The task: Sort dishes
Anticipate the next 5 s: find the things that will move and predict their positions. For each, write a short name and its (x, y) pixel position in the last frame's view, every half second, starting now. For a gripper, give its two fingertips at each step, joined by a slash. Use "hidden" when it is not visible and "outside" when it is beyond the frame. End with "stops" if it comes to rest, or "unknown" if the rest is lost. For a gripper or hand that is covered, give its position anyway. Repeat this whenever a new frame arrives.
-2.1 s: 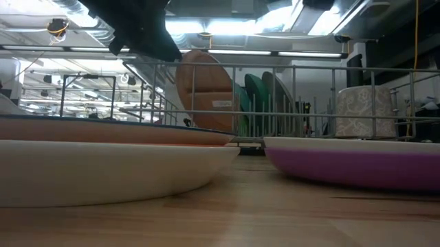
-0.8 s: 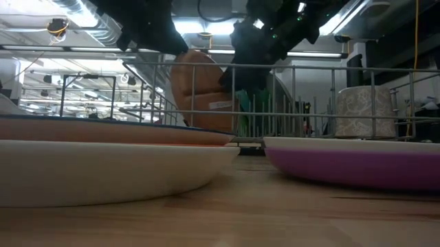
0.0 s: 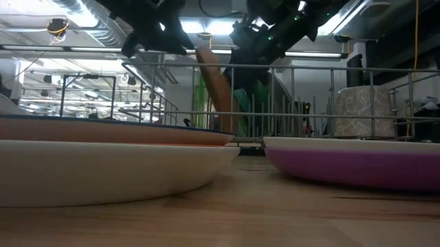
robot's left gripper: (188, 54)/(194, 49) (189, 59)/(195, 55) (192, 59)/(197, 55) (194, 55)/(200, 51) (199, 47)/(204, 43) (196, 49)/(201, 46) (196, 60)/(201, 57) (204, 54)/(208, 50) (208, 46)/(212, 42) (208, 49)/(212, 44) (215, 53)/(220, 48)
robot's right gripper: (219, 86)/(225, 91) (219, 85)/(226, 89) (218, 84)/(225, 90) (225, 75)/(230, 81) (225, 73)/(229, 78) (226, 72)/(229, 79) (226, 66)/(227, 75) (227, 62)/(227, 73) (227, 63)/(227, 73) (226, 74)/(230, 80) (228, 78)/(233, 83)

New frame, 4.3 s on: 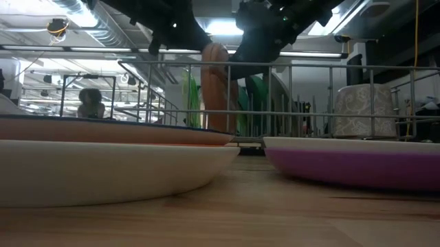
robot's left gripper: (208, 48)/(212, 44) (212, 52)/(216, 47) (215, 55)/(219, 50) (209, 62)/(213, 58) (203, 64)/(212, 56) (204, 40)/(211, 26) outside (323, 24)/(335, 15) (332, 46)/(339, 38) (330, 115)/(328, 122) (320, 141)/(318, 150)
robot's right gripper: (226, 72)/(229, 79) (227, 76)/(231, 81) (230, 81)/(235, 84) (231, 82)/(236, 85) (233, 84)/(238, 87) (254, 74)/(257, 79) (308, 14)/(304, 30) outside outside outside outside

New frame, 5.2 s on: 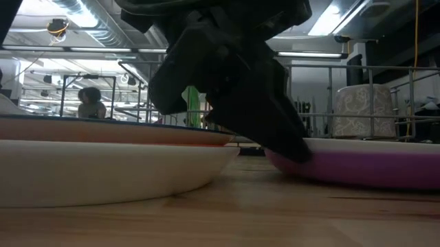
small white plate: (364, 155) (356, 142) (347, 129) (342, 120) (333, 129) (340, 113) (329, 72) (312, 27) (289, 5) (273, 37) (261, 62)
purple plate: (364, 168) (356, 155) (347, 141) (343, 133) (336, 148) (337, 163) stops
robot's left gripper: (309, 151)/(306, 159) (311, 153)/(310, 154) (347, 120)/(347, 120) (355, 108)/(355, 108) (350, 114)/(350, 114) (368, 94)/(369, 94) outside outside outside outside (260, 16)/(260, 16)
robot's right gripper: outside outside outside outside outside outside outside outside outside outside outside/(370, 1)

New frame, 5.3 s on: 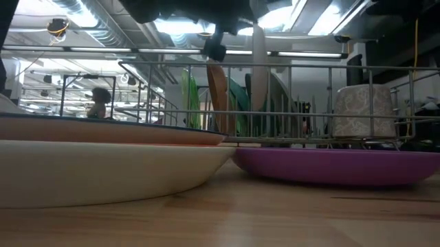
small white plate: (259, 67) (257, 93) stops
robot's left gripper: (257, 23)/(257, 23) (253, 50)/(254, 49) (251, 52)/(252, 51) (250, 56)/(255, 47) (251, 50)/(255, 43) (246, 28)/(250, 20) (225, 27)/(230, 23) (212, 62)/(218, 61) (215, 63)/(221, 61) (219, 57)/(225, 55) (222, 50)/(228, 48)
robot's right gripper: outside/(369, 11) (382, 0)/(373, 15) (388, 2)/(377, 17) (386, 12)/(375, 25) stops

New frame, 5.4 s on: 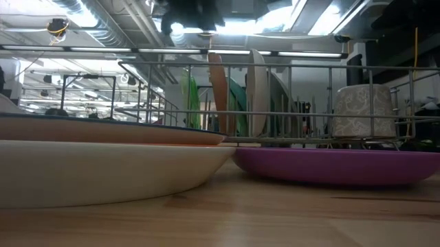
purple plate: (338, 166) (338, 166) (338, 166) (338, 166) (338, 166) (338, 166) (343, 162) (353, 155) (347, 148) (334, 162) (336, 153)
robot's left gripper: (220, 32)/(226, 28) outside (336, 19)/(347, 3) (343, 70)/(350, 63) (337, 104)/(350, 98) (307, 135)/(308, 141) (309, 165)/(308, 180) (362, 143)/(362, 144) (370, 130)/(370, 130) (330, 155)/(330, 155) (318, 156)/(324, 161)
robot's right gripper: (387, 13)/(376, 26) (407, 10)/(391, 27) (418, 6)/(400, 26) (425, 5)/(405, 26) (425, 5)/(405, 26) (425, 5)/(405, 26) (425, 5)/(405, 26) (425, 5)/(405, 26) (425, 6)/(405, 26) (431, 5)/(409, 27) (431, 5)/(409, 27)

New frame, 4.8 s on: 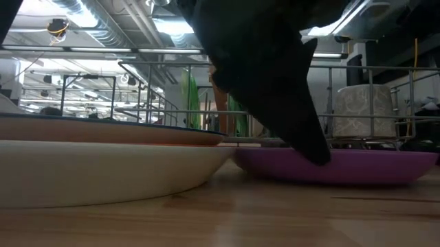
small white plate: (256, 94) (256, 94) (256, 94) (256, 94) (256, 94) (256, 94) (256, 94) (247, 97) (245, 98) stops
purple plate: (335, 165) (339, 134) (343, 104) (354, 57) (352, 19) (316, 33) (298, 56) (289, 81) (287, 93) stops
robot's left gripper: (319, 157)/(324, 160) (314, 178)/(318, 184) (358, 150)/(358, 150) outside outside outside (309, 12)/(309, 12) (298, 34)/(298, 34) (293, 51)/(293, 50) (289, 54)/(290, 53) (288, 54)/(288, 54)
robot's right gripper: (431, 5)/(409, 27) (431, 5)/(409, 26) (431, 5)/(409, 26) outside outside outside outside/(379, 9) (384, 9)/(378, 21) (376, 22)/(370, 33) outside/(362, 9) (335, 4)/(336, 20)

